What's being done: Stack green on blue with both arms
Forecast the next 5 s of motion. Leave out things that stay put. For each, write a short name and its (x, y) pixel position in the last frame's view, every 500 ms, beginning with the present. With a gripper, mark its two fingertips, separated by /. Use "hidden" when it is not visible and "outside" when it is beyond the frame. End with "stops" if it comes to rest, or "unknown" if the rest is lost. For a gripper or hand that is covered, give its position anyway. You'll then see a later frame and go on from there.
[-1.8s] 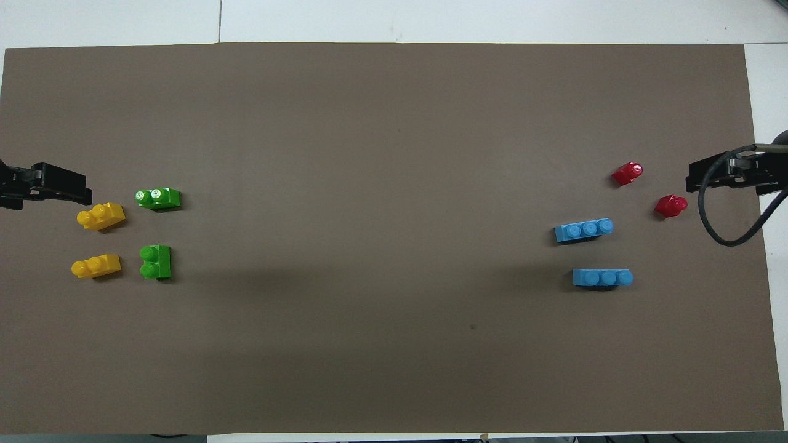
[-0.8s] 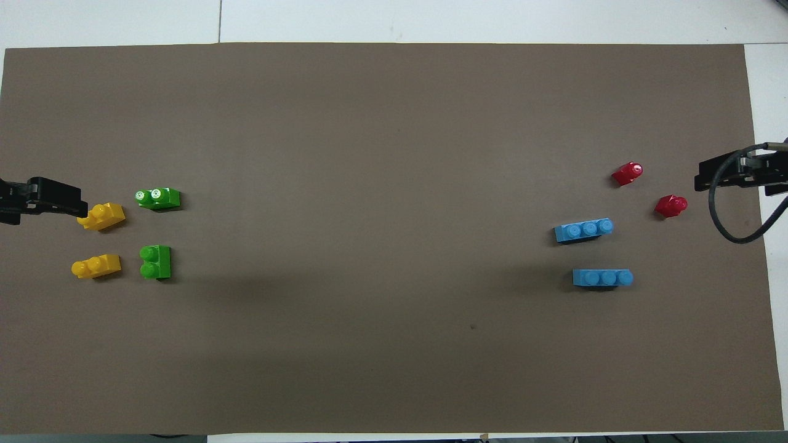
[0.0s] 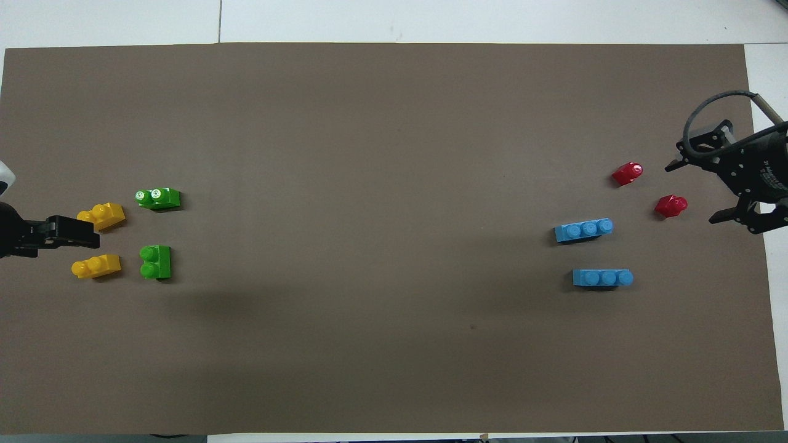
green brick: (155, 261) (155, 261) (155, 261) (155, 261) (155, 261) (155, 261) (155, 261) (155, 261) (155, 260) (154, 253) (147, 241)
long blue brick: (584, 230) (584, 230) (584, 230) (584, 230) (584, 230) (584, 230) (584, 230) (584, 230) (585, 230) (587, 226) (553, 203)
robot's left gripper: (91, 241)/(32, 250) (105, 256)/(49, 265) (107, 256)/(52, 265) (130, 250)/(79, 258) (151, 246)/(104, 254) (169, 255)/(125, 261) (172, 258)/(128, 264) (175, 258)/(131, 264) (168, 260)/(147, 263) (164, 253)/(147, 255) (152, 232)/(134, 239)
robot's right gripper: (713, 215)/(671, 168) (681, 225)/(659, 175) (644, 228)/(630, 180) (630, 235)/(615, 189) (622, 239)/(607, 195) (610, 249)/(594, 207) (603, 251)/(587, 210) (605, 251)/(590, 211) (604, 247)/(592, 214) (599, 235)/(595, 219) (575, 198)/(571, 181)

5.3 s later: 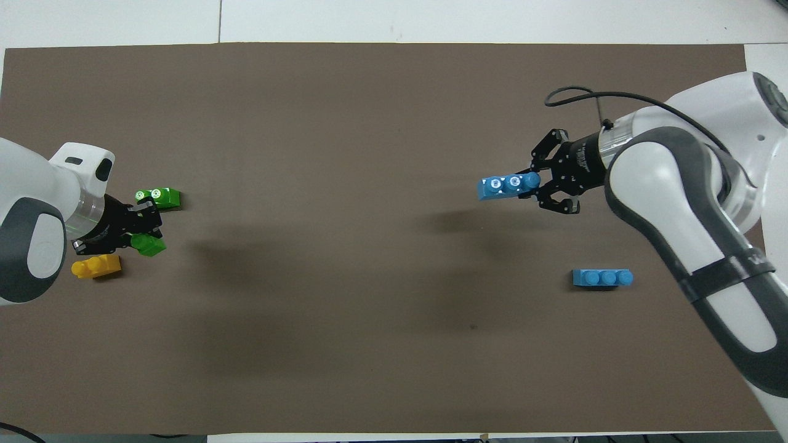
green brick: (145, 240) (167, 226) (219, 215) (288, 218) (304, 223) (337, 211) (353, 207) hidden hidden hidden hidden
long blue brick: (508, 186) (436, 192) (396, 228) (399, 231) (405, 229) (404, 228) (402, 232) stops
robot's left gripper: (155, 231)/(138, 241) (174, 215)/(161, 230) (220, 206)/(216, 224) (285, 211)/(288, 229) (298, 218)/(306, 235) (329, 206)/(337, 222) (371, 205)/(377, 221) (392, 222)/(397, 238) stops
robot's right gripper: (518, 194)/(516, 177) (450, 202)/(450, 184) (411, 235)/(410, 218) (413, 238)/(411, 222) (418, 237)/(417, 221) (416, 237)/(417, 221) stops

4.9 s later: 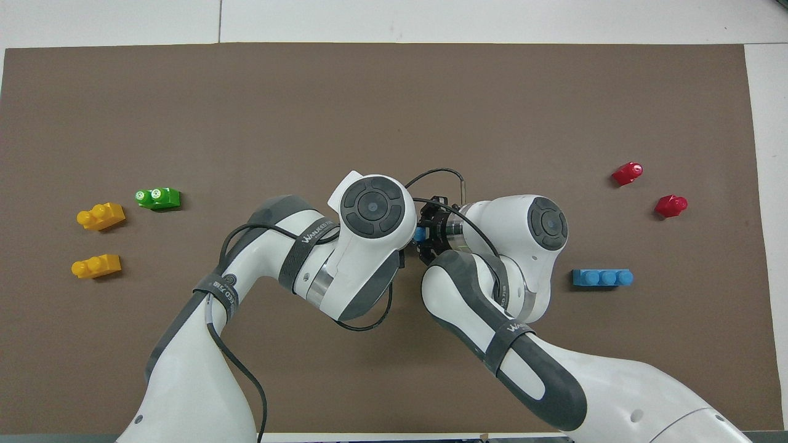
robot's left gripper: (393, 223)/(395, 239) (394, 224)/(395, 240) (392, 224)/(392, 247) (367, 193)/(371, 238) (292, 173)/(296, 225) (204, 177)/(183, 231) (148, 169)/(97, 209) (113, 167)/(49, 195) (98, 192)/(31, 207) (107, 212)/(42, 214) (113, 217)/(50, 219)
robot's right gripper: (414, 242)/(414, 227) (414, 242)/(414, 227) (414, 242)/(414, 227) (416, 247)/(416, 224) (424, 251)/(425, 208) (433, 235)/(435, 187) (498, 201)/(485, 152) (593, 171)/(552, 138) (679, 168)/(622, 156) (714, 187)/(651, 184) (727, 187)/(663, 186)

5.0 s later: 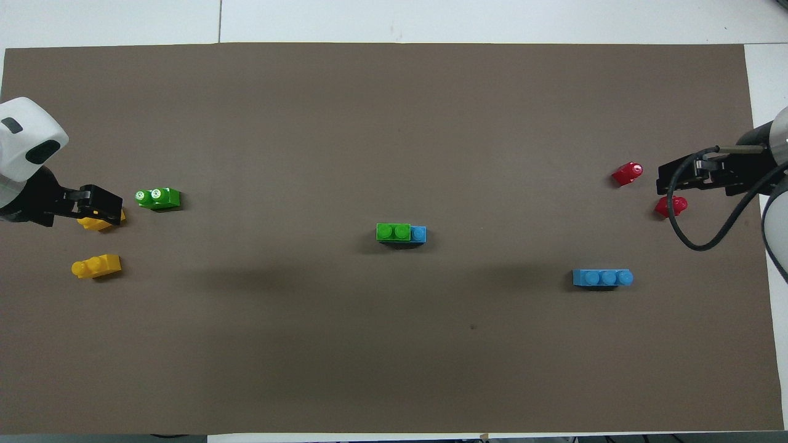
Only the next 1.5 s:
robot's left gripper: (113, 217)/(50, 219) (118, 210)/(57, 218) (108, 200)/(46, 208) (113, 200)/(51, 208)

